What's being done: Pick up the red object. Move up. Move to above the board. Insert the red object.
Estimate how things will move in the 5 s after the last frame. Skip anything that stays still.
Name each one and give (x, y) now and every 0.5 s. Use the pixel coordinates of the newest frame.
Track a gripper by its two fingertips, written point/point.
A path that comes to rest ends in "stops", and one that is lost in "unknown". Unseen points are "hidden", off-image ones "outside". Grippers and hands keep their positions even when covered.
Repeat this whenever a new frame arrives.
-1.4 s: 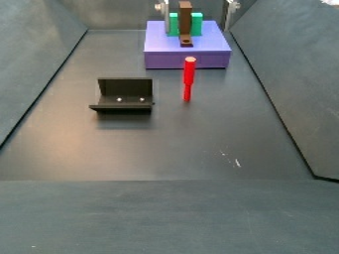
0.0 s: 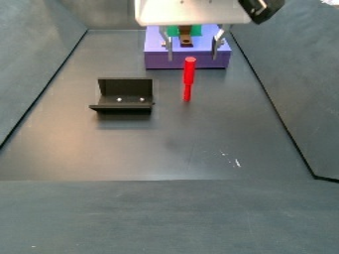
red cylindrical peg: (189, 78) (189, 78) (189, 78) (191, 76) (191, 76) (191, 75) (193, 58) (199, 3) hidden hidden hidden
gripper: (171, 58)/(211, 56) (170, 68)/(208, 67) (172, 76)/(209, 74) (181, 73)/(197, 72) (181, 74)/(198, 73) (181, 73)/(198, 73) (183, 55)/(201, 54) outside outside outside outside

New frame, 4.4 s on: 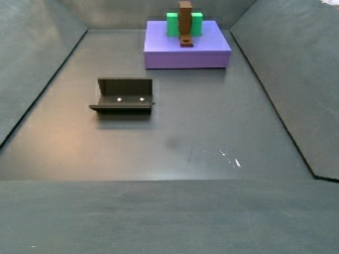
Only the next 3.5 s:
red cylindrical peg: hidden hidden hidden (184, 5) (184, 10) (185, 18) (186, 26) (186, 34)
gripper: outside outside outside outside (176, 5)/(191, 5) (178, 14)/(192, 14) (179, 20)/(193, 20) (178, 30)/(191, 30)

